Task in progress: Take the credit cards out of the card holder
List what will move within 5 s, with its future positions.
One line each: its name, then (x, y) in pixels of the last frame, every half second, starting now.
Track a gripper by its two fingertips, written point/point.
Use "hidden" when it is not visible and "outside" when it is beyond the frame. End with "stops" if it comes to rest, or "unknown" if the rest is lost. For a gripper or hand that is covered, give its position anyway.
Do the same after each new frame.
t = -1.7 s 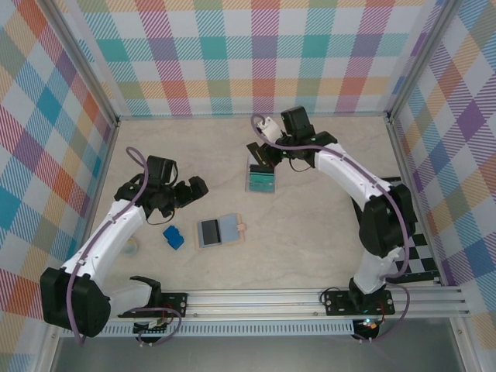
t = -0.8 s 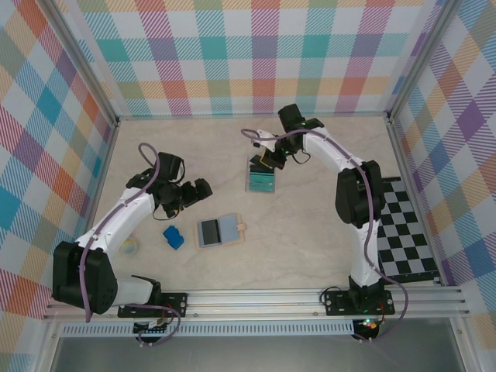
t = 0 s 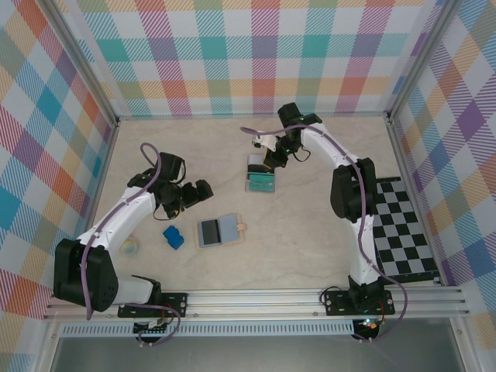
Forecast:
robot's left gripper: (184, 208)/(208, 196) (182, 209)/(206, 196) (187, 222)/(207, 210) (195, 227)/(206, 220) (198, 232)/(202, 228) (199, 232)/(201, 230) (199, 232)/(201, 231) (198, 233)/(201, 230) (198, 229)/(201, 227) (206, 229)/(207, 228) (205, 231)/(206, 231)
robot's right gripper: (264, 164)/(265, 162) (263, 159)/(265, 155) (256, 170)/(262, 168) (228, 216)/(237, 216) (216, 224)/(220, 225) (217, 227)/(222, 228) (217, 229)/(220, 230) (218, 230)/(219, 230) (224, 229)/(224, 229) (223, 229)/(224, 229) (219, 230)/(224, 231)

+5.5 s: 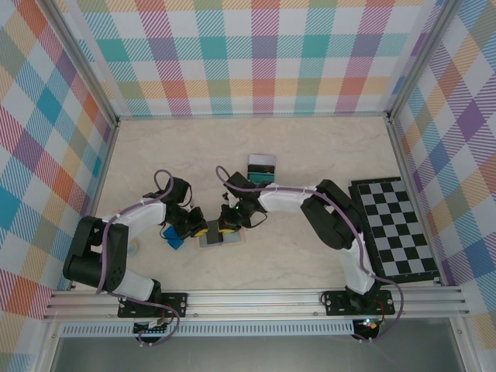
black credit card: (215, 232) (227, 226) (243, 198) (261, 168) (263, 162) (260, 165) (258, 167) (259, 167) (261, 167) (262, 167) hidden
robot's left gripper: (205, 231)/(206, 231) (200, 229)/(207, 225) (187, 219)/(205, 207) (181, 220)/(204, 207) (183, 219)/(206, 206) (184, 220)/(207, 207) (184, 223)/(207, 209) (184, 224)/(207, 211) (184, 224)/(207, 211) (184, 229)/(206, 215) (180, 229)/(203, 214)
robot's right gripper: (220, 231)/(221, 231) (231, 222)/(231, 222) (246, 194)/(246, 194) (273, 164)/(274, 164) (262, 147)/(262, 147) (260, 160)/(260, 160) (263, 164)/(263, 164) (266, 165)/(267, 163) (265, 165)/(266, 160) (262, 155)/(268, 151) (235, 205)/(246, 200)

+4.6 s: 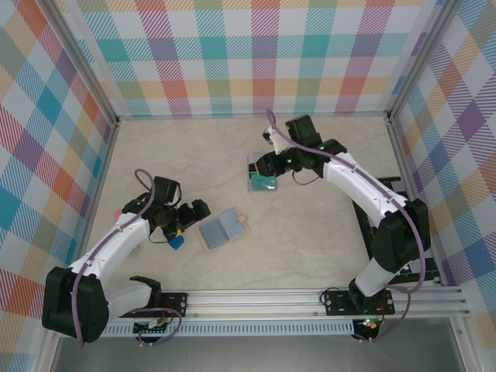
tan card holder with blue sleeves: (222, 229) (222, 229) (222, 229) (228, 228) (234, 227) (236, 227) (237, 227) (237, 227) (234, 226) (226, 226) (225, 227)
robot's left gripper: (184, 229)/(206, 215) (177, 229)/(200, 214) (174, 229)/(197, 213) (184, 232)/(205, 216) (204, 229)/(216, 220) (215, 232)/(221, 228) (218, 231)/(223, 228) (222, 230)/(226, 227) (223, 227)/(223, 227) (215, 225)/(221, 222) (224, 220)/(230, 216)
robot's right gripper: (256, 168)/(263, 165) (231, 211)/(247, 205) (229, 216)/(246, 208) (239, 219)/(258, 213) (248, 216)/(271, 212) (236, 218)/(249, 217) (239, 224)/(251, 223) (239, 223)/(249, 222) (241, 221)/(249, 221) (243, 212)/(252, 212) (247, 213)/(255, 214)

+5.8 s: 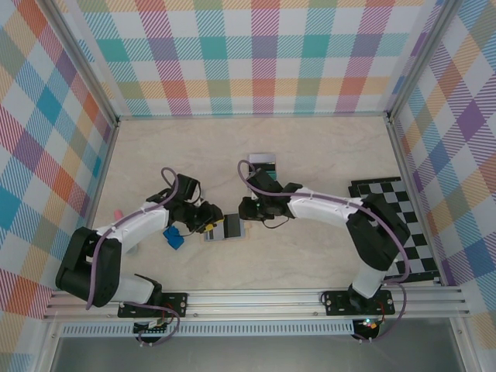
black credit card: (232, 226) (232, 226) (232, 226) (232, 226) (232, 226) (230, 226) (225, 226) (225, 226) (221, 225) (215, 224) (218, 214)
robot's left gripper: (216, 225)/(223, 220) (220, 228)/(225, 224) (220, 230)/(225, 226) (222, 230)/(226, 226) (223, 229)/(226, 226) (224, 227)/(224, 227) (217, 227)/(217, 227) (217, 227)/(217, 227) (218, 228)/(222, 225) (220, 226)/(220, 226) (207, 213)/(207, 213)
robot's right gripper: (242, 214)/(247, 214) (239, 219)/(243, 220) (239, 222)/(243, 223) (238, 223)/(242, 223) (237, 223)/(241, 224) (237, 223)/(241, 224) (236, 223)/(240, 223) (232, 222)/(236, 222) (230, 225)/(234, 226) (230, 225)/(234, 226) (230, 210)/(244, 211)

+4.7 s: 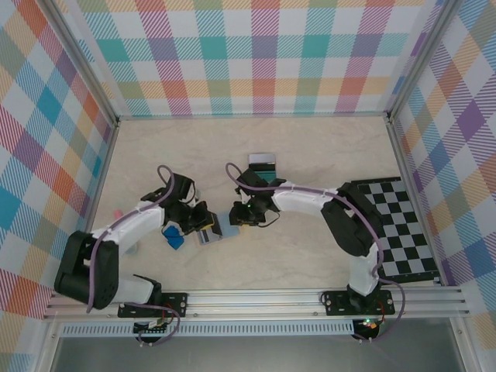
black credit card: (213, 224) (221, 207) (229, 190) (235, 177) (248, 154) (255, 148) (257, 157) (260, 164) stops
robot's left gripper: (212, 223)/(212, 223) (215, 203)/(215, 203) (226, 187)/(226, 187) (216, 197)/(224, 189) (187, 201)/(210, 188) (183, 205)/(207, 195) (186, 211)/(211, 201) (188, 214)/(212, 203) (189, 215)/(213, 205) (188, 215)/(213, 205) (185, 219)/(209, 208)
robot's right gripper: (233, 223)/(239, 223) (230, 202)/(246, 204) (230, 185)/(237, 189) (236, 184)/(236, 184) (259, 150)/(259, 150) (259, 147)/(259, 147) (259, 158)/(259, 158) (263, 161)/(263, 161) (266, 165)/(266, 163) (265, 161)/(266, 157) (258, 160)/(263, 156)

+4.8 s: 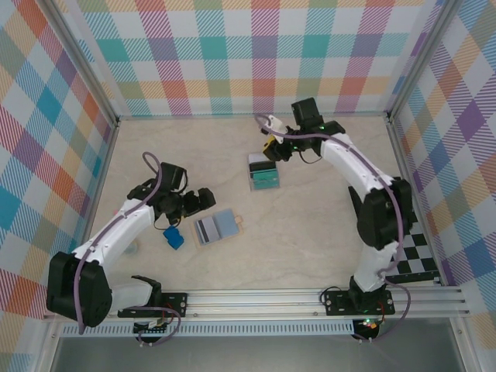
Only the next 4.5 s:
tan card holder with blue sleeves: (217, 227) (217, 227) (217, 227) (217, 227) (222, 230) (230, 232) stops
robot's left gripper: (186, 214)/(210, 203) (187, 229)/(210, 217) (192, 232)/(207, 222) (195, 230)/(204, 224) (200, 232)/(207, 227) (208, 232)/(211, 230) stops
robot's right gripper: (263, 152)/(265, 147) (250, 189)/(256, 187) (224, 219)/(234, 220) (212, 216)/(220, 216) (224, 222)/(233, 222) (229, 223)/(236, 224) (227, 226)/(231, 226) (227, 229)/(230, 229) stops

